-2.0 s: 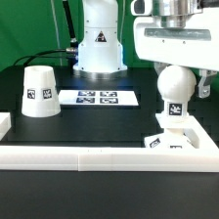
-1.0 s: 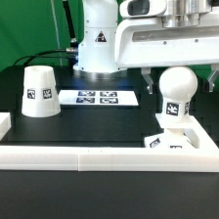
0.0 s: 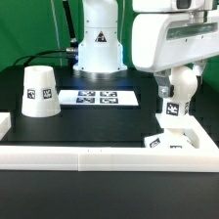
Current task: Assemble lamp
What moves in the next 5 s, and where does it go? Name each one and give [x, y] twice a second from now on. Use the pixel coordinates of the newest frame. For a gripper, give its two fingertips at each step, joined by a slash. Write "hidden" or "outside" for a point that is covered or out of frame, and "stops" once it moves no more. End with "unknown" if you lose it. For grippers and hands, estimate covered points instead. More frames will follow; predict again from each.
gripper: [169, 96]/[192, 87] [174, 96]/[186, 87] [177, 97]/[179, 87] [175, 96]/[180, 87] [167, 94]/[188, 89] [160, 92]/[194, 90] [158, 91]/[195, 92] [159, 89]/[194, 93] [163, 87]/[194, 93] [156, 90]/[200, 92] [155, 92]/[198, 90]

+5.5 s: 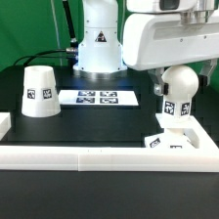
white lamp bulb: [179, 91] [178, 91] [178, 91] [178, 91] [178, 91] [177, 91] [178, 90] [177, 89] [172, 88] [168, 87] [165, 86]
white lamp base: [173, 138] [173, 138] [173, 138] [173, 138] [173, 138] [173, 138] [172, 137] [170, 136] [166, 135] [162, 134] [160, 134]
gripper: [164, 94]/[199, 87] [173, 94]/[194, 85] [179, 95]/[185, 84] [180, 96]/[175, 85] [178, 95]/[175, 86] [171, 95]/[180, 86] [165, 93]/[186, 87] [161, 91]/[191, 88] [156, 89]/[191, 88] [155, 84]/[195, 83] [149, 74]/[189, 73]

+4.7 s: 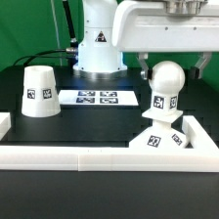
gripper: [151, 78]/[191, 78] [149, 74]/[189, 74] [137, 73]/[175, 73] [94, 59]/[132, 59] [69, 64]/[107, 64] [69, 65]/[106, 65] [50, 61]/[85, 62] [42, 59]/[76, 59] [42, 61]/[76, 61] [40, 66]/[72, 66] [38, 76]/[70, 76]

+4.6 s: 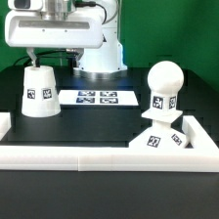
white lamp shade: [40, 92] [40, 92] [40, 92] [42, 88] [48, 84] [73, 69] [84, 64] [98, 55] [115, 43] [131, 31] [148, 29]
gripper: [39, 68]/[71, 68] [38, 77]/[70, 77] [48, 78]/[60, 78] [53, 78]/[55, 78] [62, 73]/[64, 73] [88, 55]/[90, 55] [104, 48]/[106, 48] [116, 39]/[119, 39] [145, 21]/[148, 21] [157, 8]/[159, 8] [165, 5]/[167, 5]

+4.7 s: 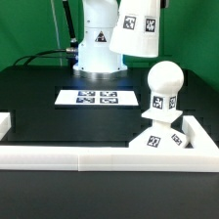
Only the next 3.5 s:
white lamp base: [160, 134] [160, 134] [160, 134] [161, 135] [160, 135] [156, 135] [149, 135] [144, 136]
white lamp shade: [138, 26] [154, 31] [171, 36] [171, 56] [170, 63] [162, 76] [154, 84] [148, 91]
gripper: [156, 9]/[158, 9] [174, 6]/[176, 6] [192, 19]/[194, 19] [190, 43]/[193, 42] [187, 46]/[190, 45] [176, 61]/[179, 61] [177, 64]/[180, 63] [164, 58]/[195, 55]

